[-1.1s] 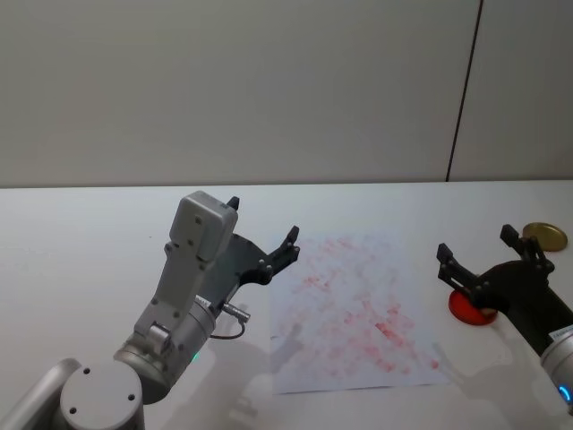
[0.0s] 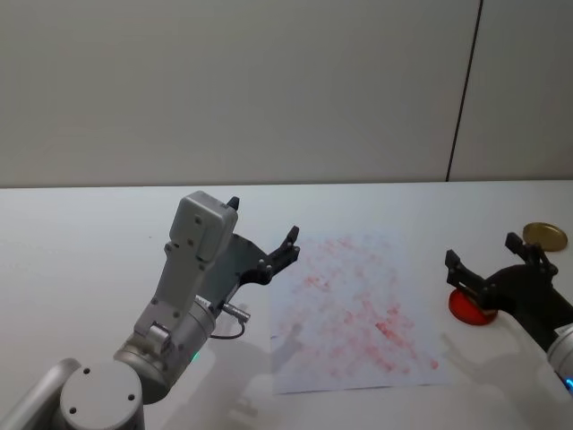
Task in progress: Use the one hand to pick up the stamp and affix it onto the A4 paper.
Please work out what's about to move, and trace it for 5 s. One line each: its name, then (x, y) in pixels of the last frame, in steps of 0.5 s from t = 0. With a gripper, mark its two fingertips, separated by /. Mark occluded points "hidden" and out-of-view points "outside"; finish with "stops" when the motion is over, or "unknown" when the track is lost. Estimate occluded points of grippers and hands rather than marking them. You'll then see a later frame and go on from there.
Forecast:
wooden block stamp: (482, 293) (482, 293) (482, 293) (482, 293) (480, 292) (477, 288) (451, 277) (426, 282) (411, 296) (406, 300) (405, 302)
robot's right gripper: (446, 256)/(502, 238) (458, 274)/(510, 256) (459, 286)/(508, 268) (457, 296)/(505, 278) (464, 294)/(491, 284) (471, 289)/(482, 284) (444, 276)/(455, 271) (412, 280)/(422, 274) (400, 295)/(410, 289) (396, 303)/(406, 297) (396, 303)/(406, 297)

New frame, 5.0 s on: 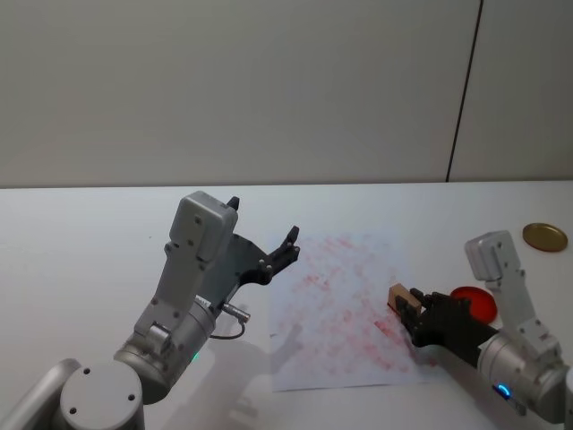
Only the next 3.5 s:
wooden block stamp: (405, 302) (428, 271) (453, 259) (475, 274) (478, 290) (470, 300) (460, 307) (460, 307)
robot's right gripper: (396, 303)/(406, 297) (413, 265)/(424, 260) (451, 255)/(462, 250) (469, 274)/(480, 269) (469, 288)/(481, 282) (456, 289)/(491, 273) (448, 246)/(499, 224) unknown

